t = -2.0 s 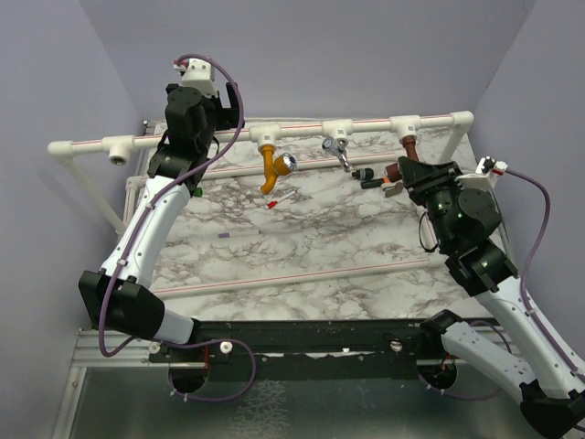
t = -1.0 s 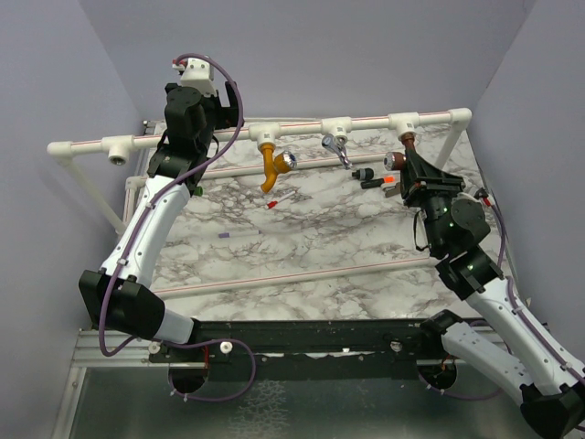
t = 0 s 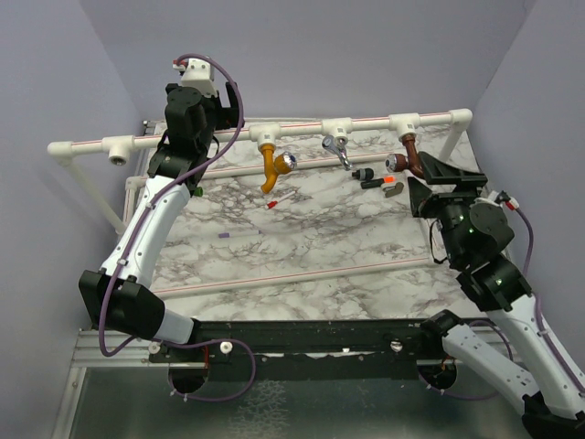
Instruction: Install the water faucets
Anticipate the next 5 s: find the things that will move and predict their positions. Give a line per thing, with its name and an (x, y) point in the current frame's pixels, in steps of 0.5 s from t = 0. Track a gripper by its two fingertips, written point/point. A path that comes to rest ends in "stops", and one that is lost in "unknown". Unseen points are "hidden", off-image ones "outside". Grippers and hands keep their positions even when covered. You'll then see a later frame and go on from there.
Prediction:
brown faucet: (408, 160) (408, 160) (408, 160) (408, 160) (408, 160) (407, 160) (408, 158) (410, 156) (416, 155) (418, 157) (420, 158)
robot's right gripper: (423, 153)/(412, 176) (435, 164)/(444, 182) (413, 178)/(447, 170) (401, 198)/(428, 172) (406, 174)/(430, 150) (399, 165)/(418, 143) (405, 154)/(410, 148) (403, 153)/(413, 147) (406, 151)/(416, 151) (411, 150)/(413, 155) (412, 150)/(410, 157)

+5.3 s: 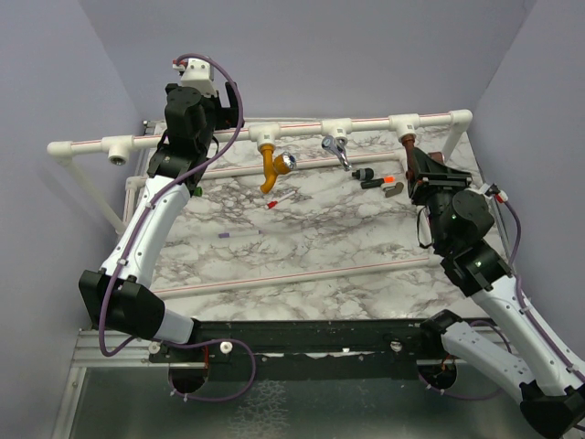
robot's right gripper: (413, 151)/(409, 158) (414, 153)/(407, 175) (432, 165)/(431, 185) (429, 177)/(453, 179) (413, 201)/(442, 176) (408, 197)/(427, 171) (413, 175)/(427, 152) (417, 158)/(427, 145) (415, 157)/(421, 151) (406, 160)/(416, 156) (406, 160)/(415, 161)

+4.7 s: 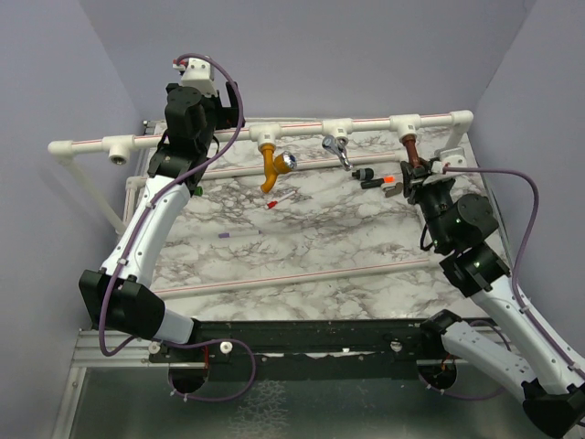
robot's right gripper: (405, 160)/(415, 158) (406, 159)/(413, 162) (408, 155)/(409, 162) (410, 155)/(408, 162) (421, 151)/(416, 167) (433, 154)/(428, 176) (452, 157)/(461, 169) (426, 174)/(458, 162) (412, 197)/(436, 172) (417, 186)/(434, 163) (415, 171)/(432, 150)

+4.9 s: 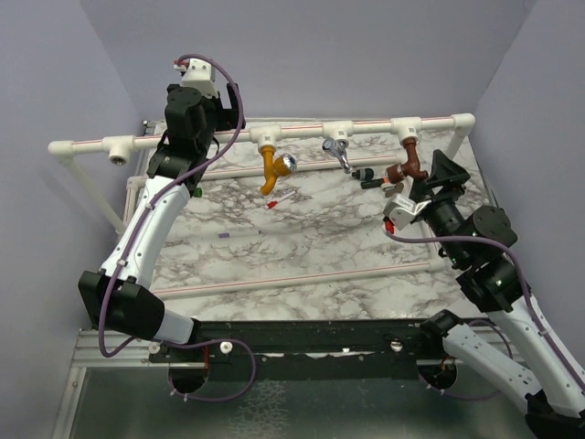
robot's right gripper: (416, 172)/(433, 150) (410, 168)/(424, 148) (412, 165)/(418, 157) (407, 168)/(418, 161) (401, 167)/(412, 166) (402, 165)/(406, 170) (402, 165)/(407, 174) (409, 160)/(423, 174) (406, 152)/(435, 150) (402, 158)/(435, 149) (402, 163)/(428, 157)

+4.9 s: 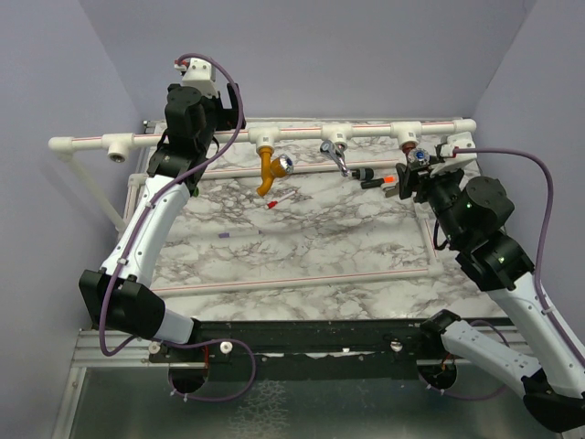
robot's right gripper: (400, 163)/(428, 156) (406, 163)/(417, 161) (403, 162)/(410, 164) (405, 157)/(404, 163) (406, 156)/(402, 162) (410, 154)/(399, 173) (414, 167)/(411, 186) (407, 177)/(419, 183) (410, 184)/(440, 166) (392, 187)/(418, 163) (398, 173)/(419, 155)

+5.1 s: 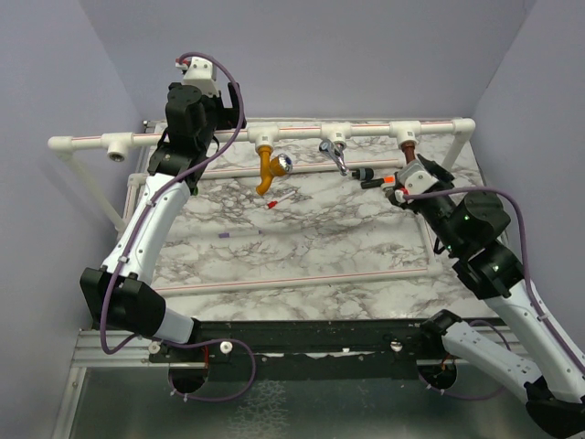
robot's right gripper: (398, 170)/(418, 154) (404, 163)/(415, 155) (403, 160)/(416, 155) (401, 158)/(417, 156) (404, 151)/(436, 147) (400, 159)/(432, 150) (397, 159)/(428, 152) (389, 169)/(419, 160) (403, 176)/(427, 169) (409, 171)/(424, 168) (408, 162)/(423, 159)

